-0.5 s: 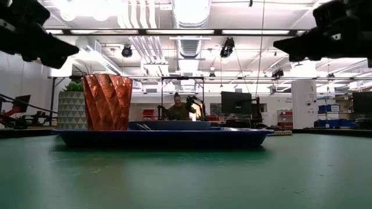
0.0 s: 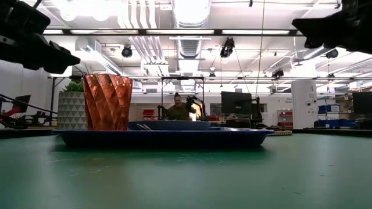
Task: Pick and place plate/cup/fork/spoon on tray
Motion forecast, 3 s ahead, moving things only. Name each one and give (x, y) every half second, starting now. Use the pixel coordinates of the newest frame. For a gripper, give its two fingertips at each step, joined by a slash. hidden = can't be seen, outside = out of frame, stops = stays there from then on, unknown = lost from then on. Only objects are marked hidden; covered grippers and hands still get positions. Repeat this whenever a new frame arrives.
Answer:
left gripper: (80, 59)/(80, 62) (82, 62)/(82, 65) (83, 65)/(84, 69) (73, 57)/(86, 74) (74, 60)/(85, 83) (75, 64)/(84, 89) (76, 67)/(83, 93)

